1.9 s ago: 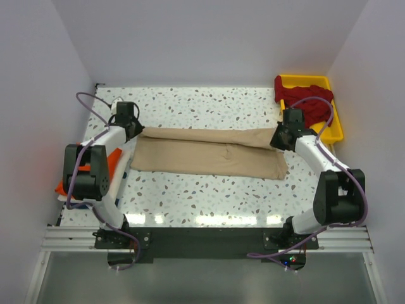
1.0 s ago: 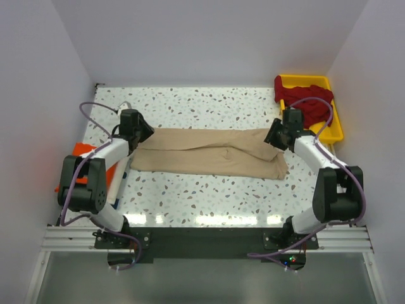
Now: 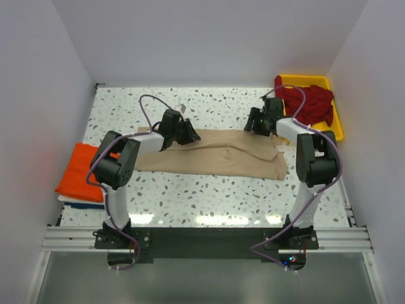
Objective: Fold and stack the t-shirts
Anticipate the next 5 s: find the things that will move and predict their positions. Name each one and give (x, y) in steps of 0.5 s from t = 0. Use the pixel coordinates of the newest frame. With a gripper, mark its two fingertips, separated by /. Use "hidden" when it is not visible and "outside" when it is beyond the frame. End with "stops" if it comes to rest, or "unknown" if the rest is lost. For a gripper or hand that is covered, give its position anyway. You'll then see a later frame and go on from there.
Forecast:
robot's left gripper: (197, 139)/(200, 138) (203, 142)/(206, 141) (204, 144)/(207, 143) (206, 143)/(208, 142) (213, 144)/(217, 143) (224, 155)/(231, 156) (237, 152)/(244, 155) (236, 159)/(244, 163) (238, 159)/(242, 161) stops
robot's right gripper: (245, 129)/(255, 132) (246, 132)/(248, 133) (247, 135)/(248, 135) (244, 153)/(245, 153) (240, 156)/(242, 157) (258, 141)/(264, 143) (270, 146)/(275, 148) stops

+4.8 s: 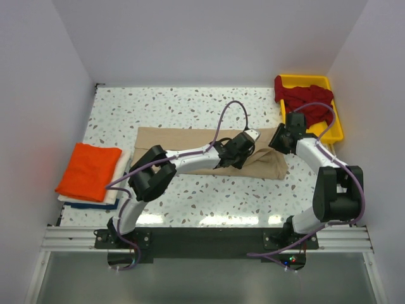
robot's left gripper: (237, 159)/(241, 162) (237, 162)/(237, 163) (235, 163)/(235, 163) (235, 163)/(235, 163) (231, 161)/(235, 164) (234, 160)/(241, 163) (233, 163)/(240, 166) (235, 165)/(238, 166) (236, 165)/(236, 165) (233, 158)/(233, 158) (229, 161)/(229, 162)
robot's right gripper: (270, 145)/(276, 148) (270, 146)/(276, 148) (270, 149)/(275, 152) (270, 156)/(273, 157) (271, 153)/(271, 153) (272, 157)/(272, 157) (272, 157)/(272, 157) (271, 157)/(271, 157) (271, 158)/(271, 158) (271, 163)/(271, 163) (267, 171)/(268, 171)

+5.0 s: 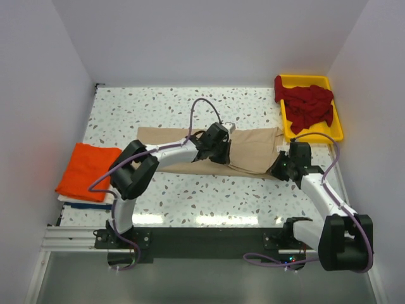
tan t-shirt: (211, 152) (211, 152) (211, 151) (211, 151) (213, 153) (214, 154) (216, 156) (219, 155) (222, 148) stops
robot's left gripper: (228, 162)/(229, 162) (211, 151)/(215, 151) (198, 159)/(201, 160) (199, 167)/(202, 168) (219, 173)/(223, 173) (212, 158)/(219, 158) (196, 189)/(200, 190) (212, 202)/(216, 203) (218, 170)/(226, 170) (205, 167)/(213, 166) (192, 186)/(198, 186)
robot's right gripper: (267, 171)/(268, 172) (261, 163)/(267, 166) (252, 156)/(259, 160) (247, 144)/(254, 147) (236, 122)/(243, 123) (227, 111)/(241, 112) (231, 121)/(246, 122) (228, 127)/(242, 126) (222, 113)/(237, 111) (221, 109)/(239, 108) (246, 160)/(260, 163)

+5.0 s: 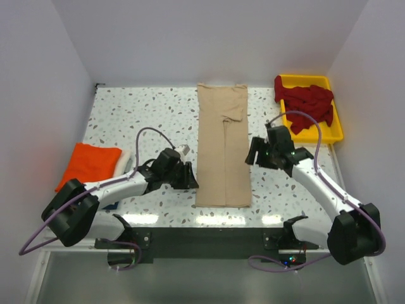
tan t-shirt: (223, 146) (223, 146) (223, 146) (223, 147) (223, 150) (222, 153) (221, 143) (221, 132) (220, 129) stops
robot's left gripper: (192, 186)/(198, 186) (190, 199)/(196, 199) (196, 202)/(201, 202) (199, 204)/(199, 204) (195, 207)/(195, 207) (195, 216)/(195, 216) (210, 177)/(210, 177) (209, 142)/(209, 142) (205, 126)/(205, 126) (201, 127)/(201, 127) (194, 128)/(199, 123)
robot's right gripper: (246, 160)/(260, 163) (248, 198)/(258, 202) (246, 202)/(255, 205) (248, 206)/(250, 207) (250, 210)/(250, 210) (251, 212)/(251, 212) (242, 177)/(242, 177) (234, 137)/(234, 137) (240, 131)/(240, 131) (241, 127)/(241, 127) (241, 121)/(247, 127)

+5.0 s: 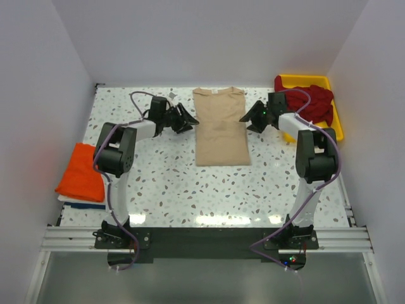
tan t-shirt: (221, 127) (219, 126) (216, 125) (214, 124) (213, 124) (212, 127) (212, 140) (213, 154) stops
robot's left gripper: (193, 127)/(198, 123) (212, 119)/(212, 119) (211, 128)/(211, 128) (205, 125)/(206, 125) (198, 119)/(199, 118) (191, 127)/(191, 127) (188, 143)/(188, 143) (182, 166)/(182, 166) (191, 148)/(191, 148) (192, 152)/(192, 152) (188, 145)/(192, 143)
robot's right gripper: (241, 121)/(248, 127) (226, 120)/(226, 120) (223, 126)/(224, 126) (233, 123)/(233, 123) (233, 123)/(233, 123) (233, 125)/(233, 125) (233, 138)/(234, 139) (234, 155)/(235, 156) (234, 147)/(235, 148) (235, 150)/(237, 150) (234, 144)/(239, 146)

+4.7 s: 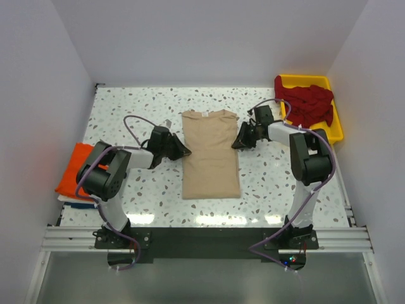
tan t-shirt: (211, 155) (211, 155) (211, 155) (211, 155) (211, 155) (211, 155) (213, 161) (215, 164) (215, 159) (214, 152) (214, 145)
robot's left gripper: (189, 152)/(190, 152) (184, 138)/(189, 135) (177, 179)/(184, 177) (178, 196)/(184, 194) (183, 198)/(187, 196) (186, 197)/(186, 197) (186, 202)/(186, 202) (186, 204)/(186, 204) (193, 184)/(193, 184) (199, 149)/(199, 149) (196, 122)/(196, 122)
robot's right gripper: (233, 146)/(235, 147) (238, 143)/(245, 145) (243, 184)/(250, 187) (239, 194)/(246, 197) (236, 194)/(242, 196) (236, 195)/(239, 196) (241, 202)/(241, 202) (246, 203)/(246, 203) (246, 186)/(246, 186) (232, 152)/(232, 152) (233, 123)/(233, 123)

